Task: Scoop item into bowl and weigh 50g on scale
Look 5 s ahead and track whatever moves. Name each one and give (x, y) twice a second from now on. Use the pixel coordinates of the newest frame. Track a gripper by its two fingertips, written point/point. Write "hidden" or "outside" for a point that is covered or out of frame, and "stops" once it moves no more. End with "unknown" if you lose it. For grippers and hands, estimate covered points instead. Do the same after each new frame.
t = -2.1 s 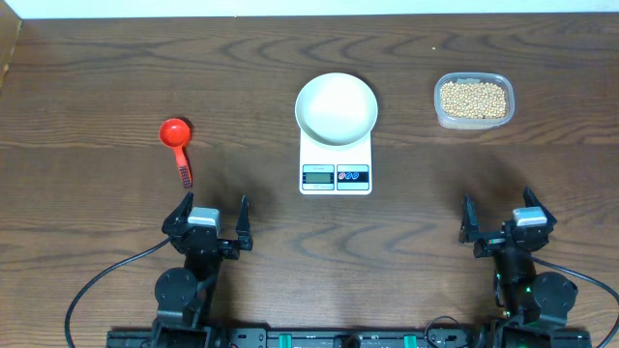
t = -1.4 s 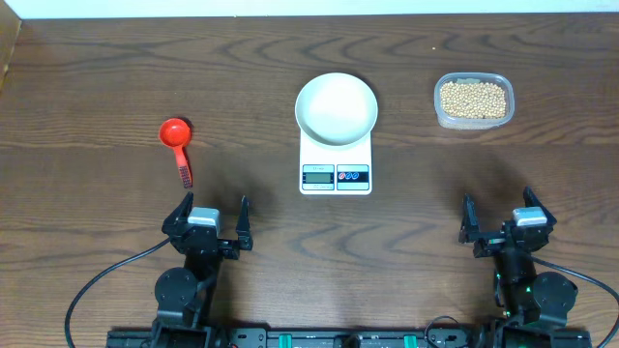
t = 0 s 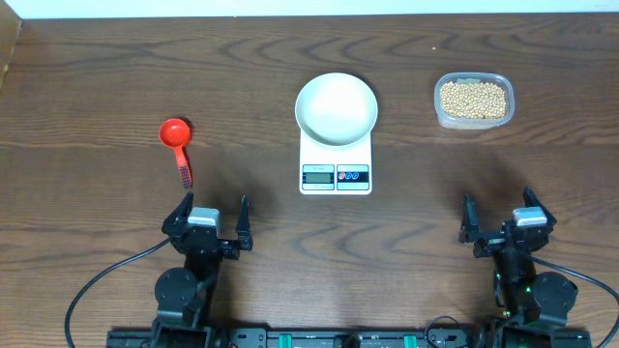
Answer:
robot's left gripper: (193, 194)/(244, 200) (193, 194)/(244, 200) (193, 194)/(243, 200) (193, 194)/(243, 200) (193, 194)/(243, 200) (193, 194)/(243, 199) (197, 197)/(246, 202) (197, 198)/(246, 202) (184, 177)/(237, 180) (190, 134)/(243, 135) (205, 113)/(256, 114)

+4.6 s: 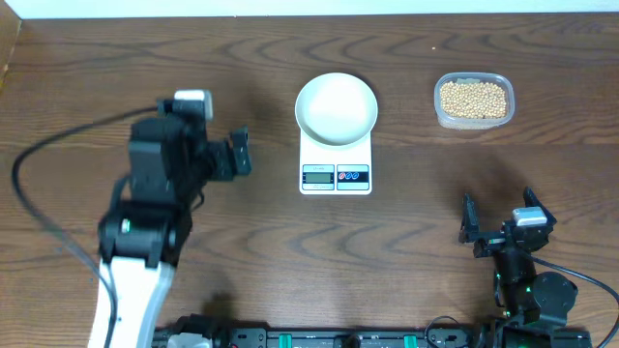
robot's left gripper: (192, 127)/(245, 128) (206, 113)/(256, 115) (196, 122)/(246, 117) (168, 138)/(213, 123) (146, 148)/(189, 128) (120, 157)/(159, 132) (135, 165)/(165, 146) (162, 164)/(185, 149) (166, 156)/(185, 145) (143, 129)/(164, 118) (160, 135)/(176, 128)

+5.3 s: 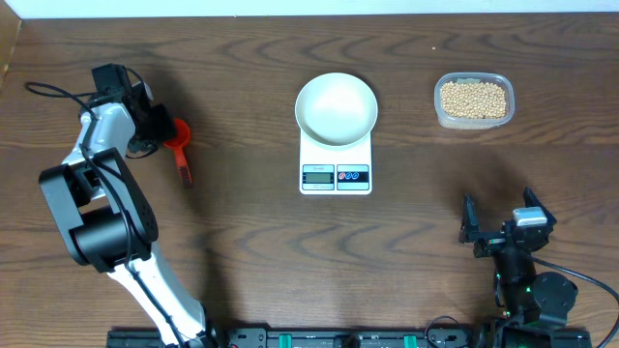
red measuring scoop: (177, 146) (181, 139) (213, 93) (281, 83) (333, 84) (334, 82) (334, 81) (334, 78) (338, 76) (348, 80) (354, 87)
robot's left gripper: (160, 136)/(173, 130) (167, 136)/(168, 135) (159, 80)/(160, 78) (272, 80)/(273, 79) (313, 80)/(314, 79) (312, 78)/(313, 77) (312, 76)/(313, 75) (311, 79)/(312, 78) (312, 79)/(312, 78) (328, 87)/(329, 86) (337, 97)/(338, 95)
robot's right gripper: (466, 197)/(522, 190) (466, 197)/(522, 190) (466, 197)/(522, 190) (466, 197)/(521, 190) (459, 196)/(509, 188) (452, 172)/(497, 156) (439, 123)/(466, 113) (438, 115)/(454, 107) (405, 97)/(417, 93) (378, 98)/(386, 95) (369, 103)/(375, 101)

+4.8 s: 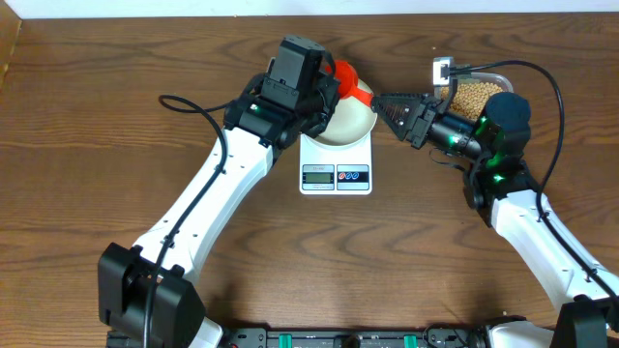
red measuring scoop: (353, 85) (354, 89) (355, 92) (355, 95) (355, 97) (361, 97) (367, 97) (378, 100) (390, 93) (439, 84) (462, 86)
robot's left gripper: (334, 94)/(335, 92) (336, 99)/(337, 98) (336, 100)/(337, 99) (335, 104)/(335, 102) (335, 104)/(336, 103) (331, 112)/(340, 95) (328, 109)/(344, 91) (306, 92)/(324, 82) (309, 81)/(331, 81) (307, 73)/(331, 76) (324, 129)/(343, 134)
robot's right gripper: (372, 102)/(378, 99) (369, 104)/(373, 103) (370, 105)/(372, 104) (370, 106)/(372, 106) (366, 108)/(367, 108) (367, 108)/(367, 108) (380, 109)/(380, 109) (395, 110)/(395, 110) (401, 102)/(401, 102) (454, 86)/(454, 86) (488, 95)/(488, 95)

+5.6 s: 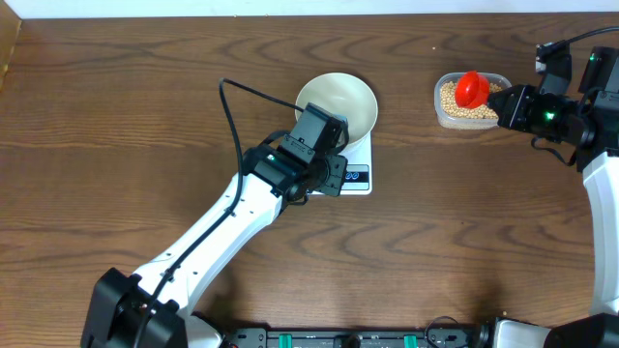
robot's left gripper: (325, 166)/(340, 171) (339, 175)/(340, 175) (345, 176)/(346, 176) (344, 172)/(345, 172) (342, 173)/(344, 174) (342, 174)/(344, 174) (341, 176)/(342, 176) (344, 172)/(345, 173) (349, 144)/(350, 145) (307, 88)/(308, 89) (308, 123)/(310, 123)

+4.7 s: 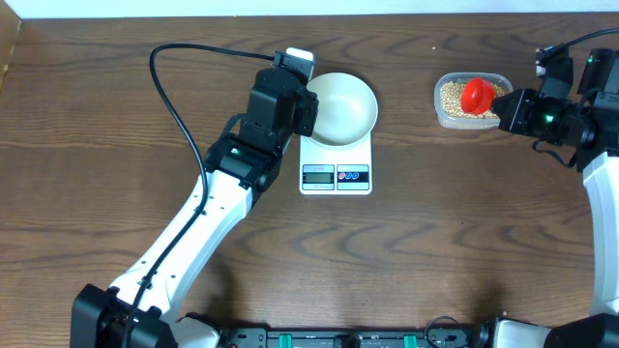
robot's left gripper: (298, 84)/(300, 84) (322, 145)/(324, 146) (335, 178)/(336, 179) (340, 178)/(342, 179) (344, 173)/(345, 174) (344, 172)/(345, 173) (346, 170)/(347, 171) (341, 174)/(342, 174) (339, 167)/(341, 168) stops

